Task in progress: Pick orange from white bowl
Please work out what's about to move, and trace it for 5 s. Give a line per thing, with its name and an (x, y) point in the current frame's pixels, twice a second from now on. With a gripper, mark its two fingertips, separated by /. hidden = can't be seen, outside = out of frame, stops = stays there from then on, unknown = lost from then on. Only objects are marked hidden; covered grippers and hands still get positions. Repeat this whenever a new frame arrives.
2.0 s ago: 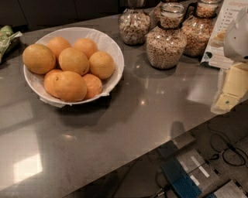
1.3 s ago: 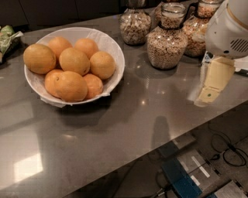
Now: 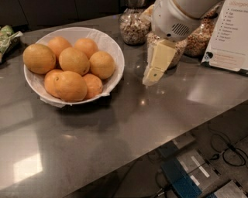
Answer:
robot gripper: (147, 83)/(142, 16) (129, 77)/(121, 12) (110, 72)/(100, 8) (88, 67)/(75, 5) (72, 64)/(57, 5) (62, 64)/(48, 7) (49, 69)/(44, 13) (42, 73)/(44, 18) (39, 73)/(44, 18) (38, 76)/(42, 21) (37, 77)/(39, 26)

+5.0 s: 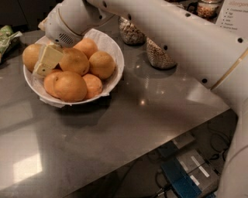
orange: (39, 59) (39, 59) (39, 59) (39, 59) (39, 59) (39, 59) (39, 58) (38, 58) (39, 55) (39, 49) (44, 47)
robot gripper: (37, 77)/(39, 26) (35, 74)/(37, 30) (35, 74)/(35, 32) (35, 76)/(34, 36) (34, 78)/(33, 40) (33, 77)/(33, 43) (33, 75)/(33, 45) (33, 75)/(33, 45) (34, 72)/(33, 41) (35, 69)/(34, 34) (41, 67)/(39, 32)

